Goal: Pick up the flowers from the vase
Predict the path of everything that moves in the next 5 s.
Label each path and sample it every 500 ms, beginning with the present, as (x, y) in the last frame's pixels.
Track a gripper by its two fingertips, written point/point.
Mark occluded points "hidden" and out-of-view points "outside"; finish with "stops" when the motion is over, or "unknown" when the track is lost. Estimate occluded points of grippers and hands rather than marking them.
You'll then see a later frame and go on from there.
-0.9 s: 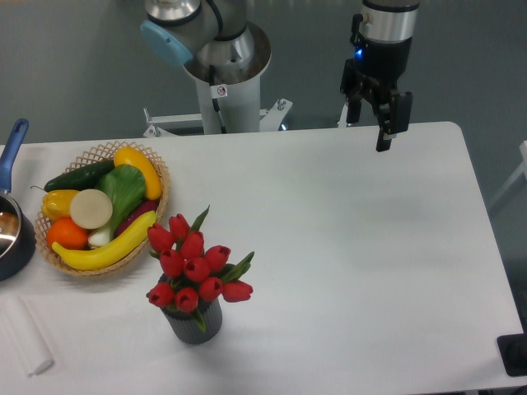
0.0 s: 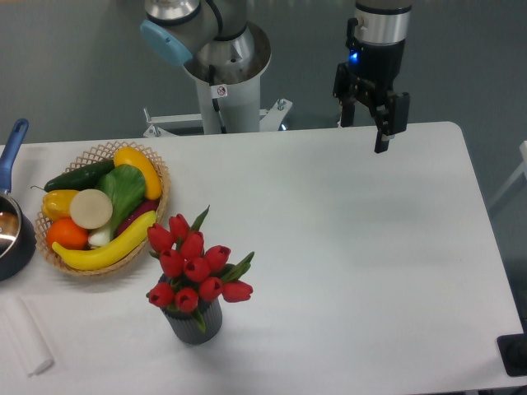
gripper: (378, 150)/(346, 127) (371, 158)/(329, 138) (357, 175)/(310, 157) (322, 223)/(275, 204) (280, 260)/(239, 232) (247, 265)/(208, 233) (238, 278)/(199, 244) (223, 285)/(186, 250) (214, 297)/(178, 260) (210, 304)/(174, 266) (204, 308)/(175, 276)

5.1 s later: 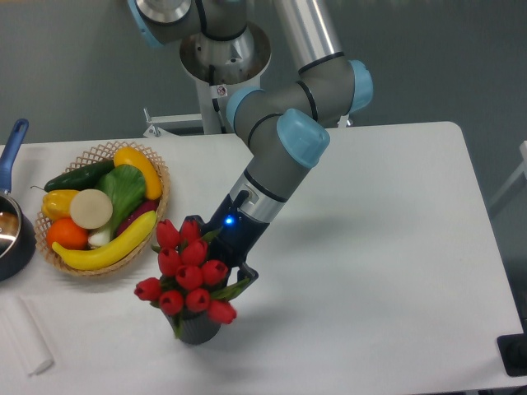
red tulip bouquet: (189, 277) (184, 287) (182, 286) (187, 273) (198, 256) (212, 240) (221, 235) (219, 229) (255, 221) (296, 212) (324, 206)
gripper: (202, 307)/(176, 279) (198, 303)/(180, 285) (195, 300)/(183, 287) (199, 291)/(186, 279) (194, 275)/(180, 263) (211, 270)/(195, 257) (217, 269)/(200, 256) (208, 262)/(190, 249) (219, 252)/(201, 240) (250, 246)/(230, 235) (335, 238)/(313, 229)

